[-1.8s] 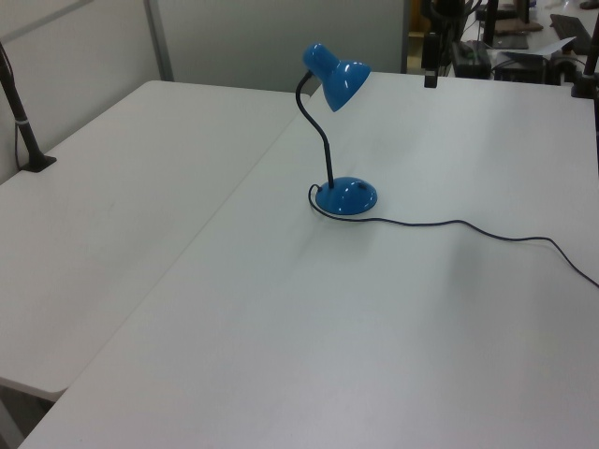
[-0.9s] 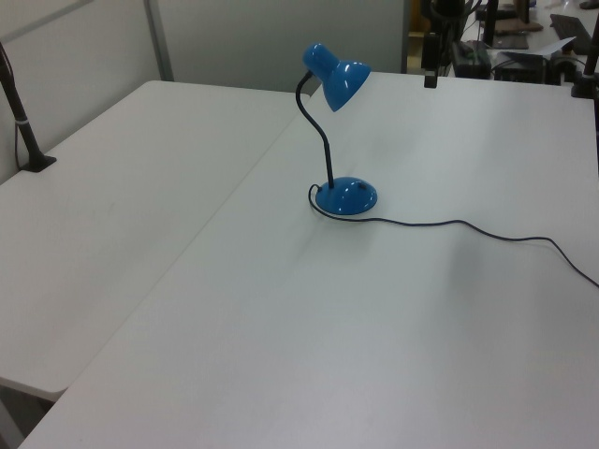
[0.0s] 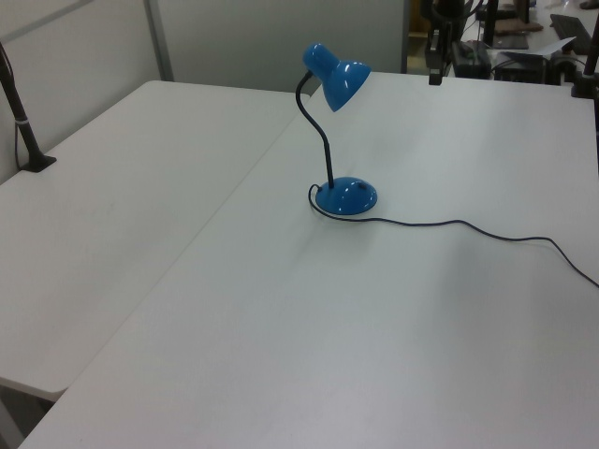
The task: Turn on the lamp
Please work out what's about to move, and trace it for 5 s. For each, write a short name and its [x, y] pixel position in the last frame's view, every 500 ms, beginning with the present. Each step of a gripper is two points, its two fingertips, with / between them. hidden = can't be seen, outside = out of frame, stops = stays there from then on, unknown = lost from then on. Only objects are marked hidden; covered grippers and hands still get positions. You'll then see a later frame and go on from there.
gripper: [436, 83]/[435, 84] [435, 84]/[435, 84] [430, 91]/[430, 91] [418, 109]/[418, 109] [425, 147]/[425, 147] [421, 174]/[421, 174] [393, 179]/[393, 179] [374, 181]/[374, 181] [370, 178]/[370, 178] [367, 172]/[367, 173] [358, 179]/[358, 179]

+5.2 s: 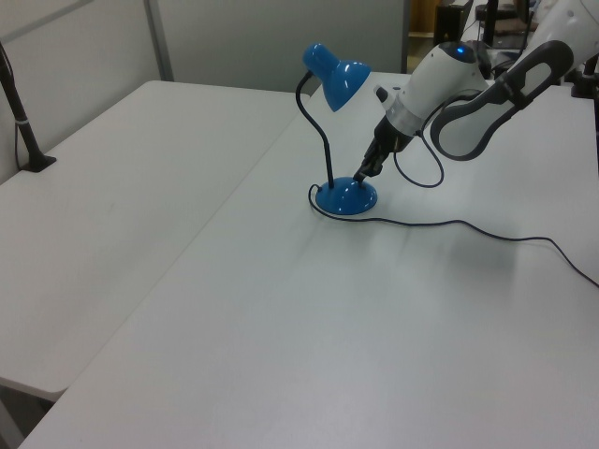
gripper: [357, 179]/[357, 179] [358, 179]/[358, 180] [359, 180]/[359, 181] [359, 181]/[359, 181] [359, 182]/[358, 182] [354, 182]/[354, 182] [381, 183]/[381, 183] [429, 158]/[429, 158] [439, 115]/[439, 116] [437, 88]/[436, 92] [450, 67]/[442, 86]

